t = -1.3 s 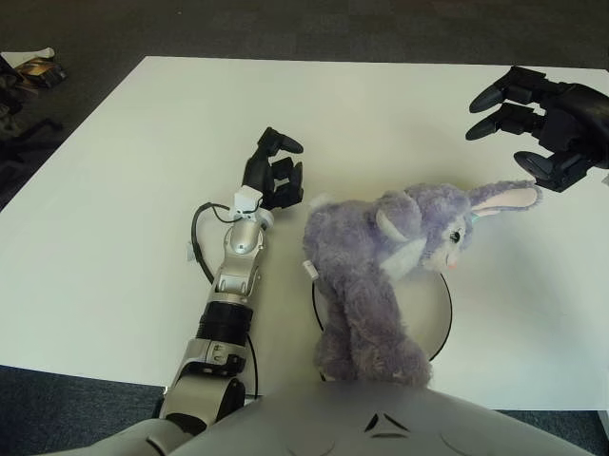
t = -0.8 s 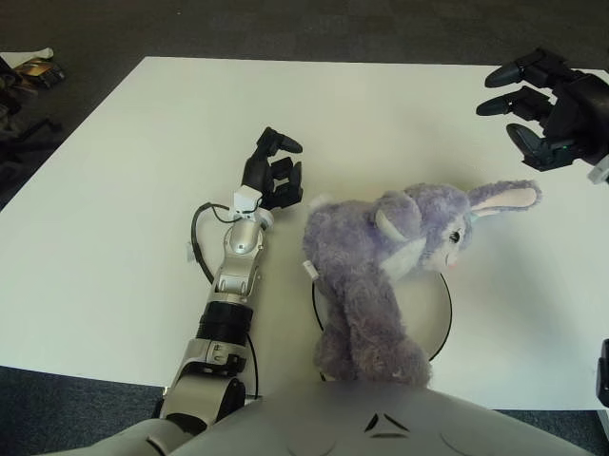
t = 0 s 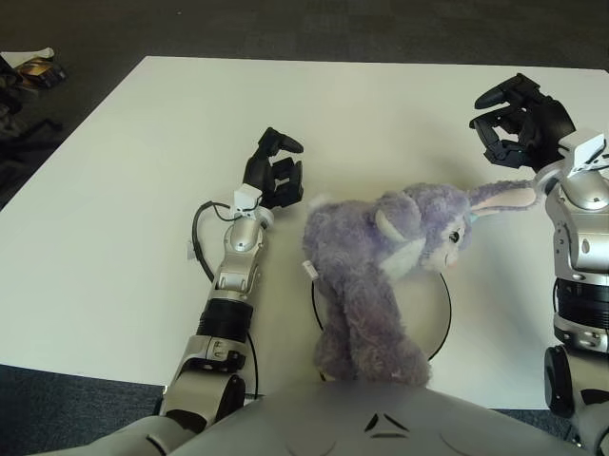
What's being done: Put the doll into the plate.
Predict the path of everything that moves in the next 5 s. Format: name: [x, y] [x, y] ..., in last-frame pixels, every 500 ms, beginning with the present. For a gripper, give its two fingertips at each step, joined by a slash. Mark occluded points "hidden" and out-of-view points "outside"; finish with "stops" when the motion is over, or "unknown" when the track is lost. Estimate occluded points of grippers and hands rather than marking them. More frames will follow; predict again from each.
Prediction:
white plate with black rim: [382, 310] [382, 310] [383, 310] [381, 309] [380, 309] [380, 309] [380, 310] [380, 310] [380, 307] [380, 301] [381, 295]
right gripper: [475, 123]/[475, 106] [473, 123]/[473, 118] [477, 125]/[475, 123] [477, 132]/[473, 130] [474, 141]/[466, 139] [470, 150]/[462, 147] [464, 158]/[457, 154] [458, 163]/[452, 158] [456, 163]/[453, 157] [455, 159]/[455, 154] [454, 155]/[456, 151]

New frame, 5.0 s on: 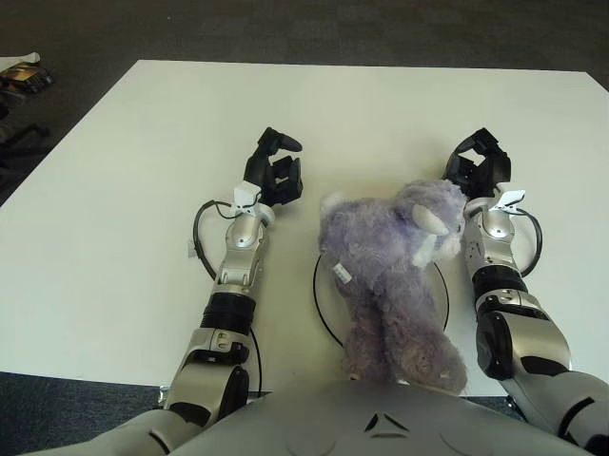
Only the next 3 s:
purple plush rabbit doll: [396, 269] [390, 266] [382, 262] [374, 259] [368, 260] stops
white plate with black rim: [381, 295] [378, 296] [376, 298] [377, 301] [376, 304] stops
right gripper: [454, 155]/[456, 151] [452, 157]/[453, 153] [449, 160]/[451, 157] [450, 164]/[451, 161] [452, 167]/[453, 164] stops

